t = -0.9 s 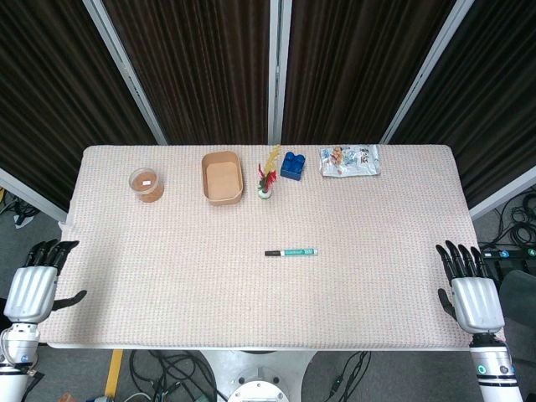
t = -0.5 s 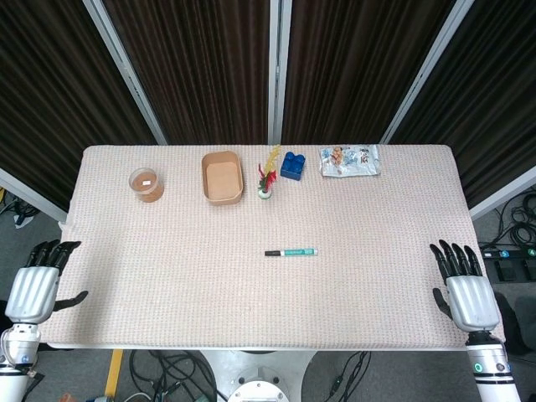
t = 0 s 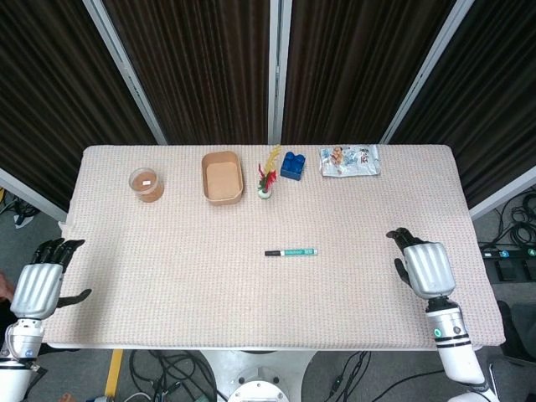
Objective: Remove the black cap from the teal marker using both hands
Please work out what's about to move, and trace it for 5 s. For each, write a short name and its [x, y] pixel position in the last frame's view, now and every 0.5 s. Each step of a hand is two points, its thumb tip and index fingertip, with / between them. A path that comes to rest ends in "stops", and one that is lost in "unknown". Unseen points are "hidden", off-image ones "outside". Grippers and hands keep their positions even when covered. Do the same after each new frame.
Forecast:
teal marker: [295, 252] [295, 252] [295, 252] [295, 252] [295, 252] [297, 251] [296, 243] [296, 237] [298, 235] [294, 238] [278, 237]
black marker cap: [272, 253] [272, 253] [272, 253] [272, 253] [272, 253] [274, 252] [273, 243] [271, 237] [272, 235] [269, 238] [253, 238]
left hand: [90, 291]/[84, 241] [92, 294]/[86, 244] [92, 295]/[88, 246] [91, 295]/[87, 247] [88, 296]/[84, 248] [88, 297]/[84, 249] [97, 289]/[95, 241] [132, 265]/[131, 223] [174, 249]/[176, 216] [208, 246]/[210, 221] [219, 241]/[220, 220]
right hand: [396, 260]/[388, 235] [353, 255]/[347, 243] [320, 252]/[315, 247] [306, 254]/[301, 246] [302, 254]/[296, 245] [302, 254]/[297, 245] [302, 246]/[297, 235] [302, 240]/[297, 227] [304, 238]/[299, 223] [299, 241]/[294, 225] [283, 240]/[278, 224]

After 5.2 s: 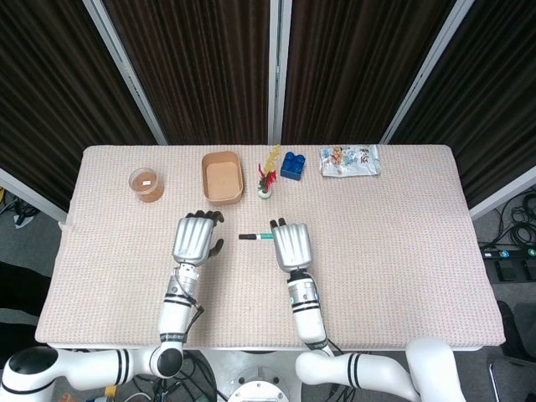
teal marker: [273, 236] [266, 235] [259, 234] [257, 235] [257, 235] [257, 236] [267, 234] [311, 242] [316, 252] stops
black marker cap: [248, 237] [241, 236] [234, 235] [232, 235] [232, 236] [232, 238] [221, 231] [188, 241] [186, 255] stops
left hand: [222, 240]/[223, 220] [223, 241]/[222, 223] [227, 242]/[225, 225] [227, 240]/[224, 230] [229, 241]/[226, 232] [229, 240]/[228, 234] [218, 234]/[216, 227] [185, 245]/[183, 239] [181, 258]/[178, 243] [161, 265]/[157, 231] [126, 276]/[122, 236]
right hand: [278, 240]/[273, 224] [271, 239]/[266, 223] [264, 238]/[259, 222] [262, 238]/[257, 222] [262, 239]/[257, 223] [262, 239]/[257, 224] [274, 237]/[269, 222] [318, 245]/[313, 231] [324, 252]/[319, 236] [358, 258]/[352, 232] [420, 267]/[412, 224]

